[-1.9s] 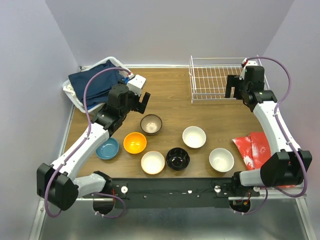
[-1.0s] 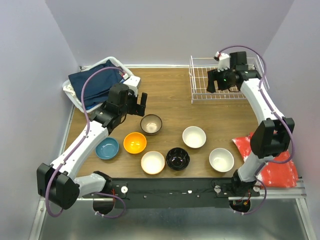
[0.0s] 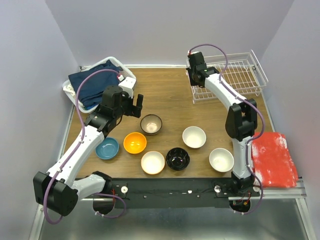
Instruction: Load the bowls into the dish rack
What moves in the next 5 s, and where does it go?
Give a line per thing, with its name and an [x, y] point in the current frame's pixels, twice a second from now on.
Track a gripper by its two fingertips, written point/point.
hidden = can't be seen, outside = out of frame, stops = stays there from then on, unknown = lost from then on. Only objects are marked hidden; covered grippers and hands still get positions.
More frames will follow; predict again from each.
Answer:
white wire dish rack: [227, 77] [207, 82] [203, 85] [203, 85] [203, 85] [201, 85] [192, 83] [188, 85] [188, 87] stops
robot's left gripper: [125, 101]/[142, 106] [124, 104]/[141, 110] [124, 104]/[140, 110] [136, 91]/[152, 94] [138, 96]/[154, 99] [138, 100]/[153, 102] [135, 102]/[151, 105] [130, 103]/[146, 106] [127, 106]/[143, 110] [121, 102]/[138, 107] [103, 83]/[122, 83]
robot's right gripper: [194, 82]/[194, 82] [176, 90]/[176, 90] [158, 89]/[170, 88] [220, 71]/[232, 74] [235, 79]/[248, 80] [238, 84]/[239, 84] [229, 86]/[230, 86] [223, 86]/[223, 86] [224, 89]/[224, 89] [223, 83]/[234, 82] [174, 110]/[177, 100]

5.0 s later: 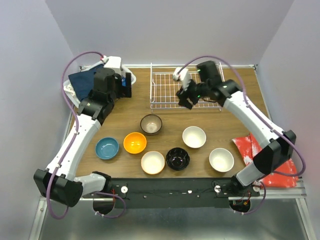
dark patterned bowl with beige interior: [151, 125] [151, 125] [151, 125] [151, 124] [156, 109] [165, 88] [171, 76] [173, 76] [178, 75] [187, 79] [190, 79]
robot's left gripper: [109, 84]/[128, 86] [89, 90]/[108, 87] [83, 96]/[102, 92] [84, 99]/[102, 95] [97, 89]/[115, 88] [121, 80]/[136, 83] [136, 87]/[149, 92] [142, 86]/[155, 91] [145, 87]/[158, 91] [147, 88]/[160, 92] [134, 81]/[149, 86]
robot's right gripper: [180, 103]/[184, 94] [161, 134]/[160, 125] [157, 138]/[155, 130] [155, 133]/[155, 133] [158, 117]/[158, 117] [173, 75]/[173, 75] [173, 73]/[173, 73] [175, 73]/[175, 73] [184, 71]/[184, 73] [192, 74]/[195, 76] [197, 77]/[201, 77]

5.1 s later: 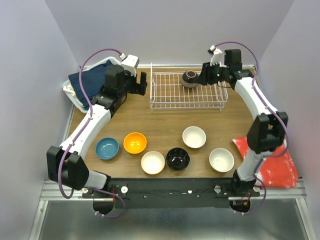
red bowl with white interior: [194, 137] [194, 137] [194, 137] [194, 137] [194, 137] [182, 108] [182, 81] [172, 77] [174, 77] [177, 76] [180, 76]
robot's left gripper: [130, 79]/[147, 84] [122, 89]/[139, 93] [120, 87]/[137, 91] [118, 91]/[135, 93] [117, 95]/[134, 98] [120, 93]/[136, 96] [129, 80]/[145, 84] [139, 82]/[153, 88] [143, 77]/[157, 83] [153, 77]/[165, 84] [163, 71]/[173, 76]
robot's right gripper: [195, 82]/[199, 80] [192, 135]/[192, 128] [200, 144]/[199, 138] [198, 148]/[197, 143] [196, 148]/[196, 148] [184, 119]/[184, 119] [181, 78]/[181, 78] [174, 74]/[174, 74] [177, 74]/[177, 74] [180, 73]/[180, 73] [183, 73]/[183, 73]

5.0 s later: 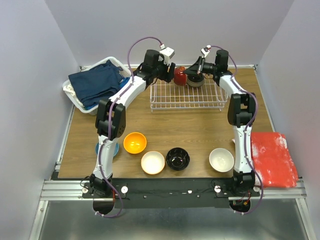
red bowl with white interior: [181, 76] [182, 76] [187, 76] [195, 77] [198, 78] stops
robot's left gripper: [164, 71]/[173, 76] [172, 72]/[172, 72] [178, 74]/[178, 74] [191, 75]/[191, 75] [196, 74]/[196, 74] [168, 58]/[177, 63] [130, 91]/[145, 98] [97, 92]/[115, 92] [85, 95]/[103, 93] [79, 101]/[99, 101] [80, 111]/[100, 110]
robot's right gripper: [183, 73]/[183, 73] [187, 73]/[187, 73] [191, 73]/[192, 73] [210, 66]/[212, 68] [214, 68]/[217, 70] [219, 83]/[224, 81] [199, 130]/[200, 122] [170, 151]/[166, 143] [158, 162]/[154, 155] [162, 175]/[157, 170] [159, 174]/[157, 171]

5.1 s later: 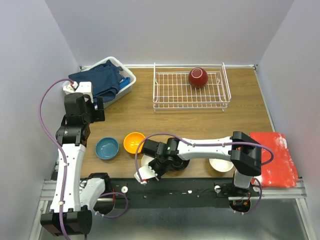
white bowl with dark stripes: [153, 163] [151, 139] [155, 116] [173, 92] [175, 91] [178, 93] [179, 93] [180, 92] [184, 92] [189, 94] [190, 94]
robot's left gripper: [80, 111]/[99, 110] [83, 109]/[102, 109] [101, 86]/[118, 90] [129, 73]/[142, 78] [142, 72]/[154, 77] [148, 76]/[159, 82] [159, 82]/[165, 86] [168, 89]/[168, 89] [176, 94]/[176, 94] [182, 94]/[182, 94] [173, 83]/[177, 86]
robot's right gripper: [159, 173]/[158, 172] [150, 165]/[150, 165] [161, 111]/[161, 111] [173, 90]/[173, 90] [174, 90]/[174, 90] [179, 91]/[179, 91] [181, 90]/[181, 90] [182, 91]/[182, 91] [187, 91]/[187, 91] [198, 93]/[199, 94] [202, 88]/[205, 88]

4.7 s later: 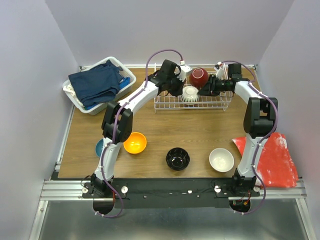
orange bowl: [135, 143] [135, 143] [135, 143] [135, 143] [135, 143] [137, 136] [151, 90] [173, 84] [177, 86] [177, 89] [177, 91]
robot's left gripper: [182, 94]/[182, 94] [149, 70]/[160, 77] [100, 91]/[115, 95] [79, 96]/[98, 96] [80, 97]/[98, 96] [81, 92]/[99, 92] [110, 68]/[125, 72] [147, 65]/[159, 71] [160, 74]/[169, 79] [160, 82]/[167, 86] [167, 90]/[167, 90]
robot's right gripper: [198, 93]/[200, 94] [196, 86]/[199, 84] [156, 130]/[155, 122] [150, 150]/[145, 142] [145, 152]/[143, 148] [142, 145]/[142, 145] [150, 95]/[150, 95] [178, 81]/[178, 81] [182, 81]/[182, 81] [181, 85]/[181, 85] [182, 86]/[182, 86]

